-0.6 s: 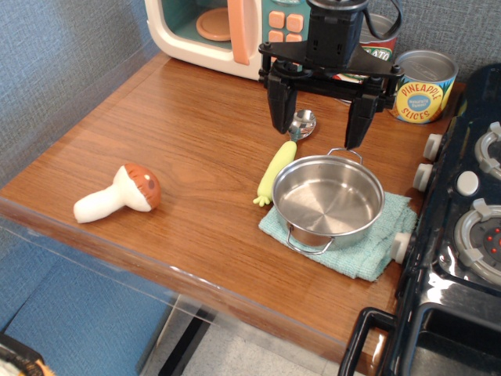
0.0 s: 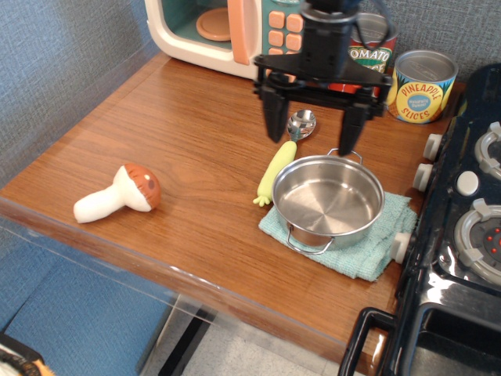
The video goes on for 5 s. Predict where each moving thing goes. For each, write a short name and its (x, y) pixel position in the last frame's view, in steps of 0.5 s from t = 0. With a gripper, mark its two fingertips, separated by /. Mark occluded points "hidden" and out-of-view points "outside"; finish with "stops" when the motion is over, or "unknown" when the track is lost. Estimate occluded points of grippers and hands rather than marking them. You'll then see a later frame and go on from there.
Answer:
spoon with green handle: (283, 157) (283, 157) (283, 157) (283, 156) (278, 155) (262, 145) (223, 115) (186, 115) (149, 114) (134, 112) (135, 110)
black robot gripper: (276, 141)/(344, 155) (266, 147)/(328, 158) (257, 153)/(311, 161) (254, 157)/(298, 162) (265, 157)/(293, 159) (252, 144)/(278, 147) (218, 112)/(239, 115) (180, 112)/(201, 116) (143, 111)/(163, 116) (126, 111)/(149, 116) (116, 100)/(155, 105)

